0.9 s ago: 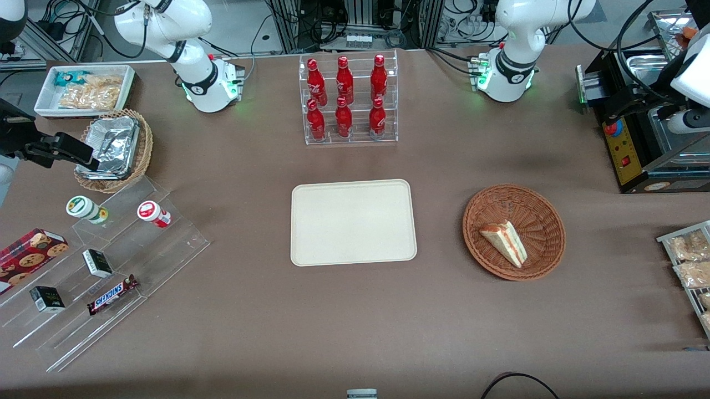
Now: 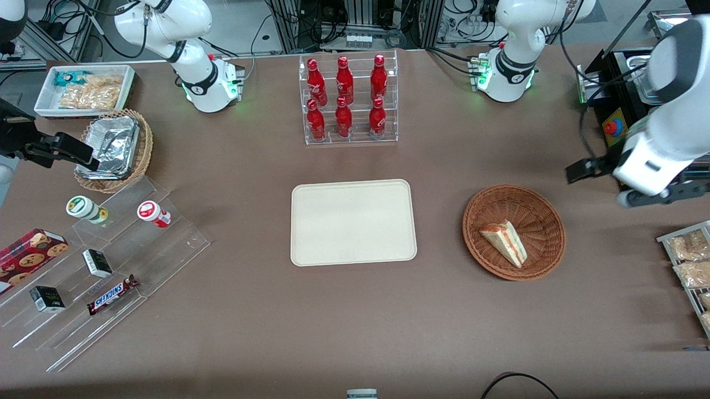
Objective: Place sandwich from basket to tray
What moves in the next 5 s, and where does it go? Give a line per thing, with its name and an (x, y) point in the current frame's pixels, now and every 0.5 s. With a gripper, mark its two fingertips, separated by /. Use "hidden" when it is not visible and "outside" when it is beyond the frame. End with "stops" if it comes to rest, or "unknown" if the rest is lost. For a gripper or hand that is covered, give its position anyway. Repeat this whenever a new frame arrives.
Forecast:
triangular sandwich: (505, 242) (505, 242) (505, 242) (505, 242) (505, 242) (505, 242) (505, 242) (513, 238) (514, 231) (452, 218) (389, 211)
gripper: (570, 179)/(611, 172) (532, 208)/(563, 190) (510, 232)/(534, 213) (503, 241)/(525, 221) (502, 243)/(523, 223) (498, 245)/(519, 224) (491, 246)/(511, 227) (501, 240)/(508, 234) (513, 220)/(521, 215) (442, 197)/(448, 195) (377, 194)/(383, 193)

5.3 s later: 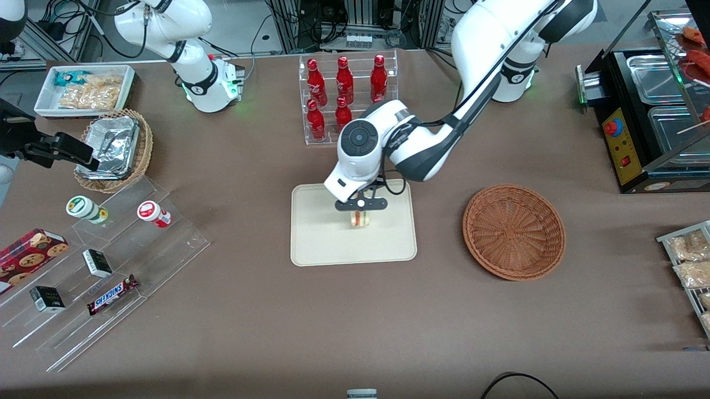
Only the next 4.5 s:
gripper: (359, 191)/(364, 191) (347, 197)/(352, 197) (355, 208)/(360, 208) (350, 208)/(358, 208) (344, 211)/(374, 209) (429, 203)/(466, 189) (523, 177)/(565, 164) (576, 146)/(622, 140) (597, 138)/(643, 134) (593, 145)/(641, 142)

